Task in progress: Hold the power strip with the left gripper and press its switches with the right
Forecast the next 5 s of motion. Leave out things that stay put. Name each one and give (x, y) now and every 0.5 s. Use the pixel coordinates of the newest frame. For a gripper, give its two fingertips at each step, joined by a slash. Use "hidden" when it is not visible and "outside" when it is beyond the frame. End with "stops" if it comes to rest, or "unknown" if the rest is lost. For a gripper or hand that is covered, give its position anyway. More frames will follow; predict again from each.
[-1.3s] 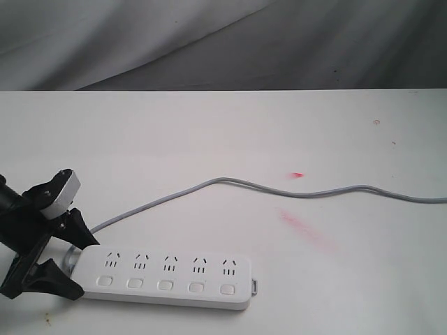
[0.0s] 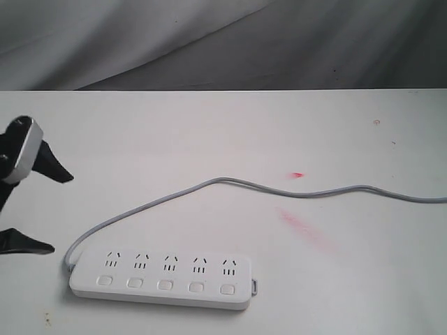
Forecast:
robot's left gripper: (54, 174)/(43, 242) (20, 134)/(20, 155) outside outside outside outside outside outside outside outside outside

